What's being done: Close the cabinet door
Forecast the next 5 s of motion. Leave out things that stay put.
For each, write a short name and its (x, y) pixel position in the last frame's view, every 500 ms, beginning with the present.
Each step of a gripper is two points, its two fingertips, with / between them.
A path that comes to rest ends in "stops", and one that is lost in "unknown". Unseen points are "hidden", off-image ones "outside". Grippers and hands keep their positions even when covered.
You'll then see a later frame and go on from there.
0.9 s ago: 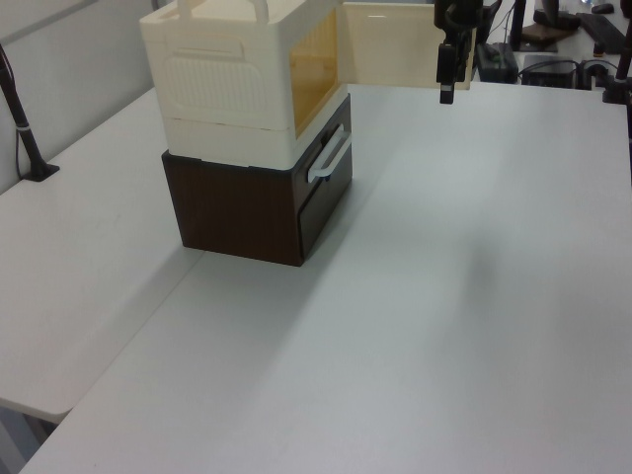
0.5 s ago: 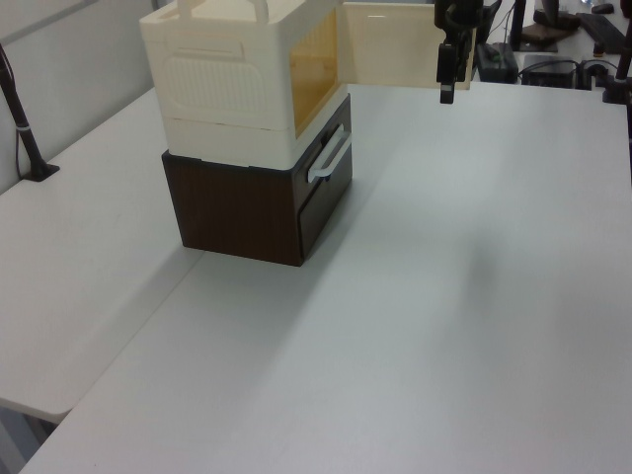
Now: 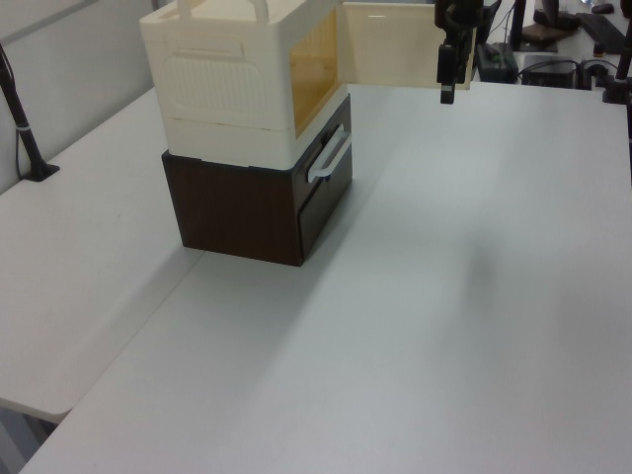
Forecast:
cream cabinet door with orange handle: (407, 45) (407, 45) (407, 45) (407, 45) (407, 45) (407, 45) (384, 60) (335, 68) (319, 68) stops
gripper: (459, 83)/(448, 104) (454, 98)/(452, 102) (449, 68)/(448, 68) outside outside outside (429, 24)/(429, 24) (412, 23)/(412, 23) (410, 36)/(410, 36) (444, 66)/(444, 66) (464, 66)/(458, 75)

